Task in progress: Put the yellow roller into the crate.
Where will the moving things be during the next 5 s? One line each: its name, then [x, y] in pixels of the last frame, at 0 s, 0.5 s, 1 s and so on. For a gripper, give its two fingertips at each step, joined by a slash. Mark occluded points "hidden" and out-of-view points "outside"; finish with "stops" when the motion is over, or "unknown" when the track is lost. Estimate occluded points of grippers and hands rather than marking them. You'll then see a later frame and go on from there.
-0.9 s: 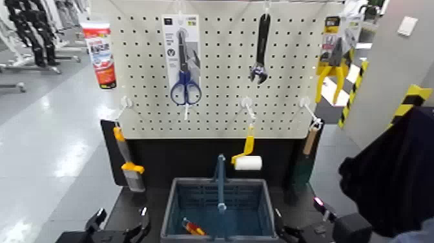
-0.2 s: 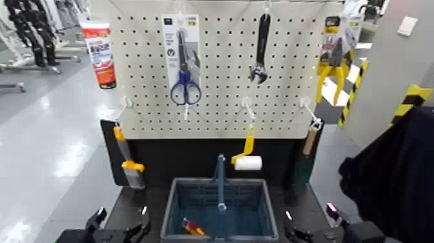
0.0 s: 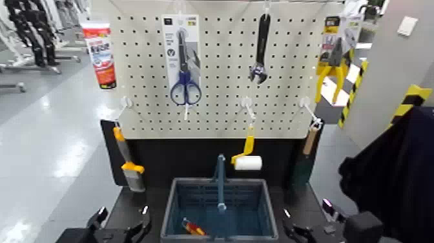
robot's left gripper: [107, 211]/[148, 211] [110, 213]/[151, 212] [112, 213]/[152, 211] [113, 212]/[153, 211] stops
robot's right gripper: [285, 216]/[324, 204] [276, 200]/[310, 185] [269, 184]/[297, 166] [263, 172]/[288, 152] [253, 164]/[276, 144] [246, 161]/[266, 141] [240, 157]/[255, 141] [241, 149]/[245, 145] [244, 147]/[245, 147] [245, 144]/[246, 143] [244, 142]/[244, 141]

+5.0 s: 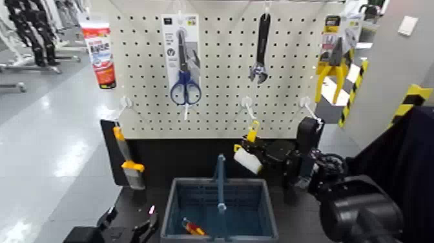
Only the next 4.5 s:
yellow paint roller: [248, 151] [248, 150] [255, 147] [256, 170] [246, 193] [232, 207] [229, 223] [227, 229] stops
robot's right gripper: [244, 142]/[244, 141] [243, 141]/[244, 140] [250, 136]/[251, 135] [252, 158]/[253, 157] [239, 182]/[239, 182] [226, 193]/[227, 192] [223, 199]/[233, 189] [236, 198]/[257, 177] [253, 196]/[282, 179] [268, 205]/[304, 192]

